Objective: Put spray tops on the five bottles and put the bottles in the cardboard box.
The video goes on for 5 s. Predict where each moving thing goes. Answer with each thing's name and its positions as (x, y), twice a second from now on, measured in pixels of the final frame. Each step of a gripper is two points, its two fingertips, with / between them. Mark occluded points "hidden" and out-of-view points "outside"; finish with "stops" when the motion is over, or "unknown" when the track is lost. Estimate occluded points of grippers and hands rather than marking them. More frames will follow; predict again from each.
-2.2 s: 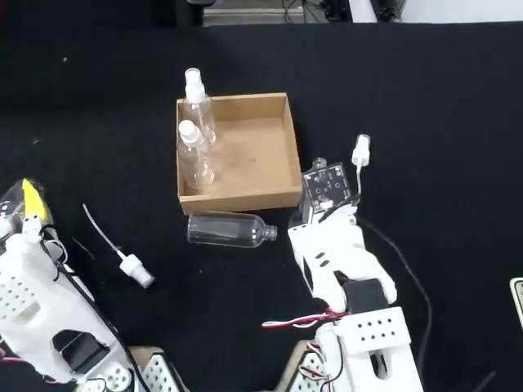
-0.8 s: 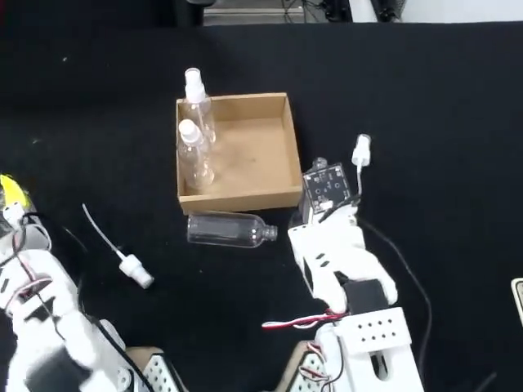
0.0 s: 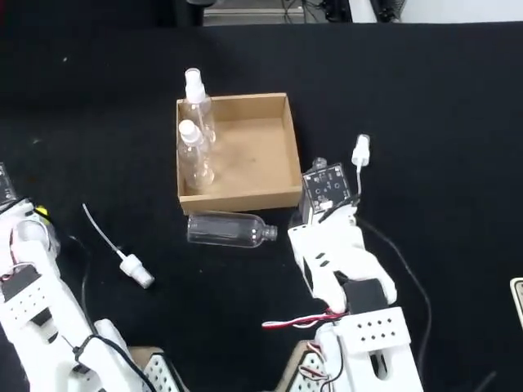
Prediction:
clear plastic bottle: hidden hidden hidden hidden hidden hidden (67, 211) (101, 217) (157, 229) (171, 201) (252, 105)
white spray top with tube: hidden hidden hidden hidden hidden hidden hidden hidden hidden (145, 176) (235, 77)
left gripper: (8, 207)/(40, 206) (11, 207)/(44, 208) (7, 211)/(45, 209) (7, 214)/(50, 213) (8, 219)/(52, 220) (14, 216)/(51, 219) (38, 205)/(75, 206) (86, 206)/(125, 210) (145, 219)/(180, 229) (159, 182)/(199, 197) (243, 92)/(278, 107)
right gripper: (297, 211)/(317, 207) (297, 211)/(317, 207) (297, 211)/(317, 207) (297, 211)/(317, 207) (297, 211)/(317, 207) (297, 211)/(317, 207) (299, 211)/(319, 207) (300, 211)/(320, 207) (300, 211)/(320, 207) (309, 209)/(328, 207) (311, 209)/(330, 207)

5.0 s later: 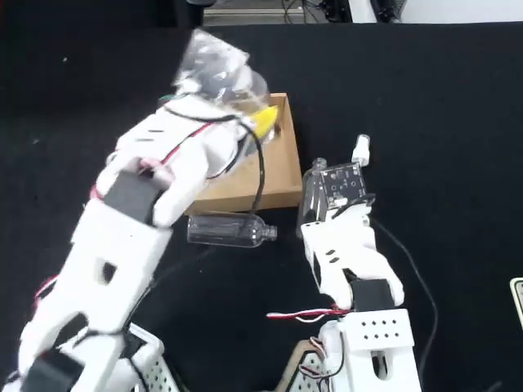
clear plastic bottle: (252, 105) (262, 119) (273, 133) (274, 149) (273, 153) (276, 154) (282, 154) (286, 151) (289, 147) (293, 142) (305, 142)
white spray top with tube: (235, 77) (249, 91) (263, 106) (269, 122) (269, 127) (275, 126) (284, 122) (290, 116) (293, 108) (297, 101) (311, 98)
left gripper: (243, 92)/(278, 107) (253, 106)/(286, 118) (263, 119)/(295, 129) (264, 135)/(292, 146) (263, 145)/(292, 157) (266, 146)/(302, 160) (274, 147)/(306, 160) (278, 144)/(307, 157) (279, 139)/(307, 152) (279, 135)/(307, 146) (290, 135)/(321, 149)
right gripper: (311, 209)/(330, 207) (365, 213)/(382, 214) (418, 217)/(434, 222) (440, 219)/(454, 225) (438, 220)/(453, 226) (431, 223)/(447, 228) (427, 221)/(443, 227) (426, 220)/(441, 226) (426, 220)/(441, 226) (426, 220)/(441, 226) (436, 220)/(451, 226)

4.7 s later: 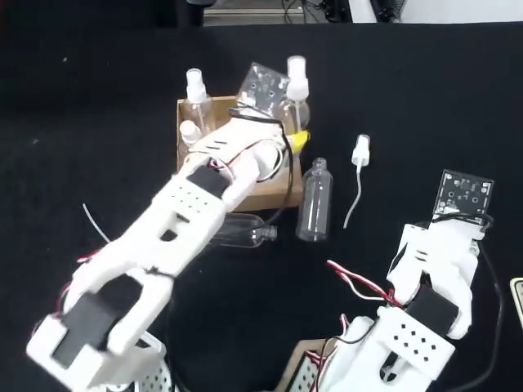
clear plastic bottle: (293, 127) (312, 153) (265, 209) (254, 224) (246, 238) (255, 239) (274, 236) (276, 240) (274, 246) (272, 251) (273, 254)
white spray top with tube: (297, 85) (320, 107) (269, 169) (258, 189) (249, 206) (256, 208) (274, 205) (277, 210) (274, 219) (270, 228) (272, 232)
left gripper: (279, 121)/(310, 132) (297, 144)/(328, 161) (248, 201)/(281, 216) (239, 212)/(272, 231) (232, 222)/(264, 244) (240, 222)/(273, 245) (259, 219)/(293, 240) (263, 226)/(293, 247) (261, 234)/(293, 258) (259, 243)/(294, 270) (257, 244)/(294, 274)
right gripper: (426, 220)/(441, 226) (443, 219)/(458, 225) (436, 218)/(451, 224) (422, 207)/(439, 213) (410, 198)/(429, 205) (409, 200)/(428, 206) (418, 193)/(437, 200) stops

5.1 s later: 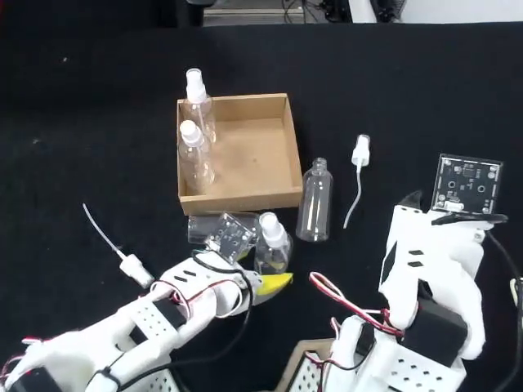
white spray top with tube: (273, 233) (273, 232) (273, 232) hidden hidden hidden hidden hidden (266, 185) (265, 178) hidden
left gripper: (257, 244)/(293, 274) (235, 252)/(276, 281) (162, 244)/(221, 258) (143, 242)/(201, 249) (125, 240)/(180, 239) (106, 238)/(160, 229) stops
right gripper: (421, 190)/(440, 198) (418, 193)/(437, 200) (358, 199)/(384, 198) (326, 217)/(353, 208) (295, 235)/(322, 218) (263, 253)/(291, 228) (254, 250)/(289, 224) (251, 240)/(290, 217) (253, 232)/(292, 212) (257, 228)/(301, 211) (258, 226)/(303, 211)

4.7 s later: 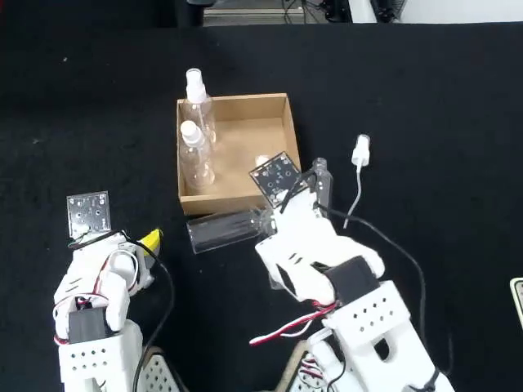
clear plastic bottle: (278, 252) (278, 252) (279, 253) (279, 254) (279, 255) (279, 255) (279, 255) (282, 251) (286, 246) (289, 240) (323, 213)
white spray top with tube: (265, 175) hidden hidden hidden hidden hidden hidden hidden hidden (252, 157) (290, 139)
right gripper: (258, 226)/(304, 211) (257, 226)/(303, 211) (256, 226)/(302, 211) (256, 229)/(302, 213) (257, 232)/(302, 217) (258, 236)/(299, 223) (258, 237)/(291, 226) (259, 233)/(291, 222) (261, 228)/(293, 216) (262, 223)/(296, 210) (302, 205)/(339, 196)

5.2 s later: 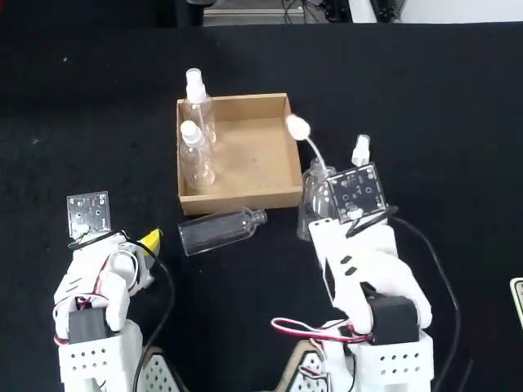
clear plastic bottle: (336, 206) (333, 208) (303, 216) (269, 226) (264, 224) (258, 221) (252, 219) (239, 219) (232, 220) (231, 219) (231, 216)
white spray top with tube: (304, 135) (290, 123) (224, 121) (137, 161) (141, 154) (144, 148) (152, 144) (177, 148) (200, 153) (212, 157) (213, 166)
left gripper: (106, 238)/(160, 229) (106, 238)/(160, 229) (85, 212)/(142, 203) (74, 167)/(132, 162) (79, 147)/(143, 147) (85, 128)/(155, 131) (94, 112)/(168, 123) (119, 109)/(187, 142) (135, 111)/(200, 154) (135, 117)/(202, 155) (127, 125)/(199, 160)
right gripper: (315, 199)/(353, 191) (306, 193)/(351, 180) (264, 216)/(307, 174) (232, 229)/(270, 181) (227, 225)/(264, 180) (221, 222)/(257, 178) (215, 220)/(250, 177) (205, 220)/(239, 176) (199, 221)/(233, 176) (198, 219)/(232, 174) (197, 216)/(231, 171)

